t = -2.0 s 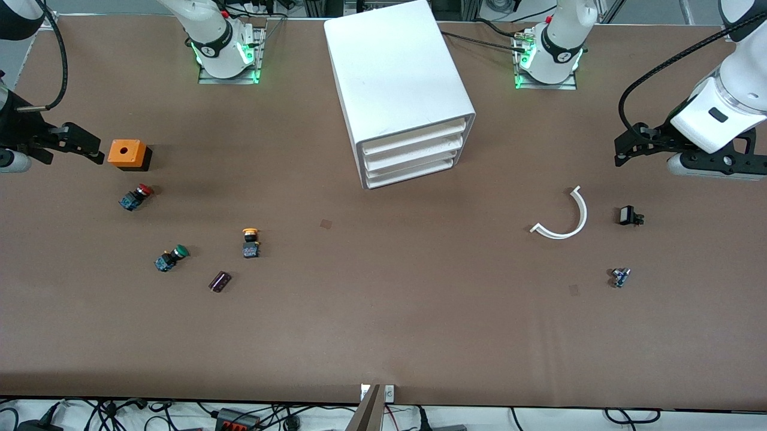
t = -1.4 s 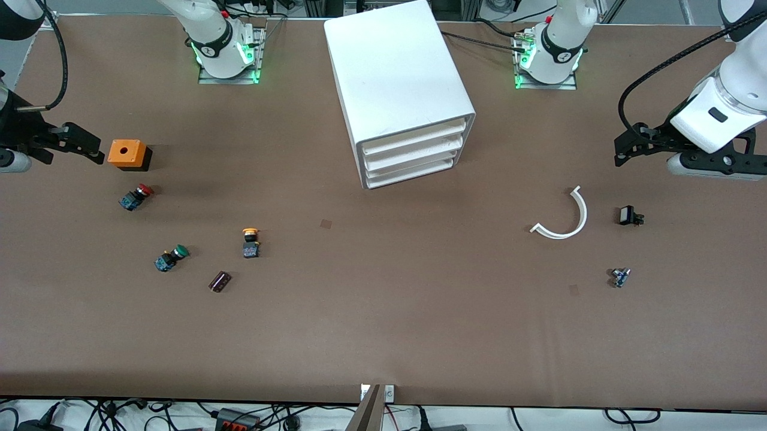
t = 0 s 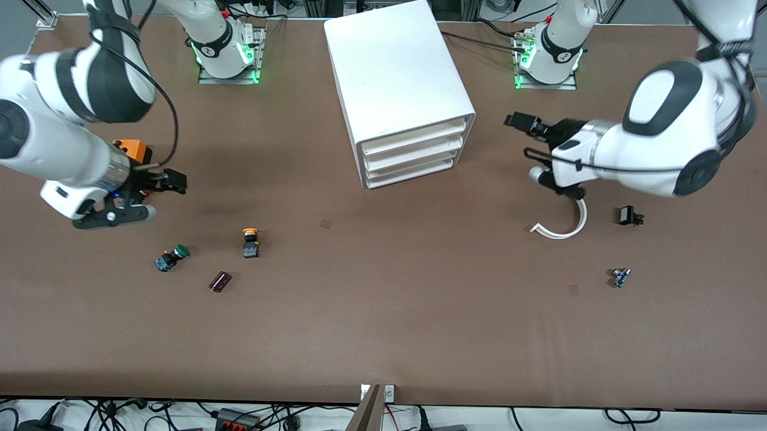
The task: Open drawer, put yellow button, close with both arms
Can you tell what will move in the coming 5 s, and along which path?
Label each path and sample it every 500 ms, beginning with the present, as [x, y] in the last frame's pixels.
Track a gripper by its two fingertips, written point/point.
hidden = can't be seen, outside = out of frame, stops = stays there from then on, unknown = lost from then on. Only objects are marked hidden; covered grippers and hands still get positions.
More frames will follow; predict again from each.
white drawer: [412, 133] [412, 133] [412, 133] [412, 133] [412, 133] [414, 141] [420, 155] [423, 162] stops
robot's left gripper: [508, 120]/[536, 134] [466, 130]/[480, 152] [456, 134]/[460, 156] [441, 130]/[442, 143] [432, 125]/[432, 132] [434, 136]/[434, 139] [448, 174]/[448, 176] [464, 183]/[465, 198] [487, 175]/[502, 188] [513, 177]/[546, 182] [539, 200]/[576, 204]
robot's right gripper: [140, 196]/[181, 190] [189, 220]/[225, 213] [219, 235]/[253, 229] [232, 245]/[264, 240] [239, 249]/[263, 245] [243, 251]/[256, 250] [235, 255]/[251, 252] [291, 231]/[308, 226] [381, 175]/[399, 168] [404, 169]/[420, 163] [411, 173]/[426, 168]

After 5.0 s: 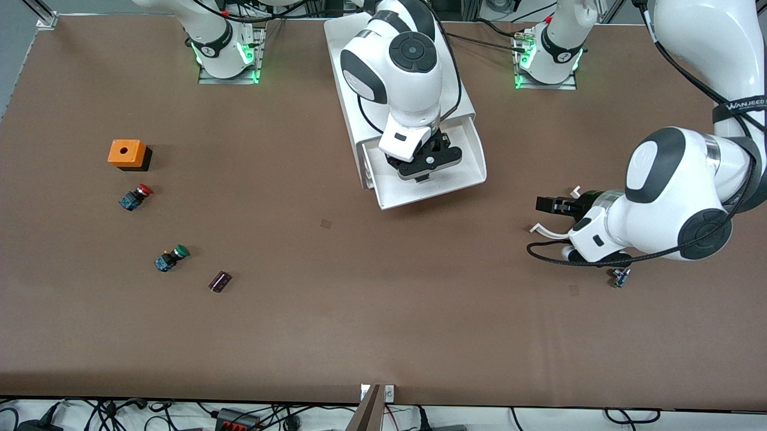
yellow push button: hidden hidden [418, 163] [418, 163] [418, 163] [412, 149] hidden hidden hidden hidden hidden
white drawer: [423, 162] [423, 162] [423, 162] [423, 162] [423, 162] [418, 151] [412, 136] stops
robot's left gripper: [539, 201]/[576, 205] [537, 206]/[574, 207] [514, 214]/[551, 208] [466, 226]/[501, 216] [437, 213]/[471, 206] [417, 187]/[452, 180] [402, 157]/[435, 150] [400, 148]/[434, 141] [428, 176]/[465, 170] [503, 187]/[546, 186] [582, 168]/[630, 174]
robot's right gripper: [411, 173]/[426, 168] [411, 171]/[430, 166] [396, 173]/[436, 166] [292, 222]/[335, 221] [208, 238]/[252, 238] [157, 233]/[203, 235] [101, 228]/[148, 231] [45, 206]/[93, 207] [51, 192]/[99, 192] [58, 177]/[105, 178] [61, 161]/[108, 161]

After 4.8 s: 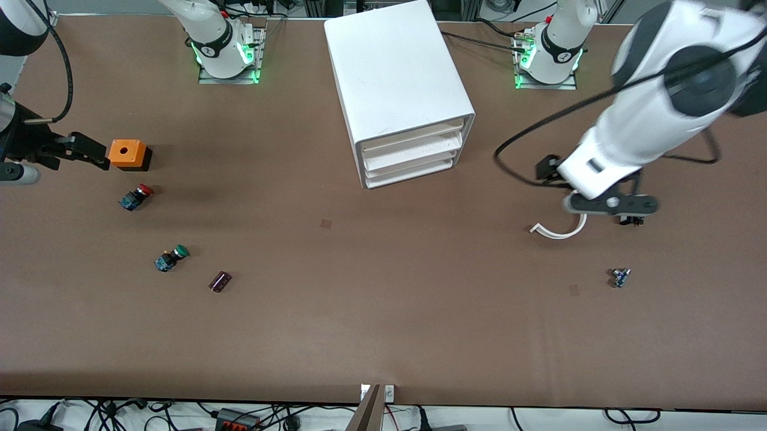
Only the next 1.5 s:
robot's left gripper: [546, 181]/[593, 183] [617, 166]/[665, 173] [618, 168]/[665, 173] [615, 161]/[661, 166]

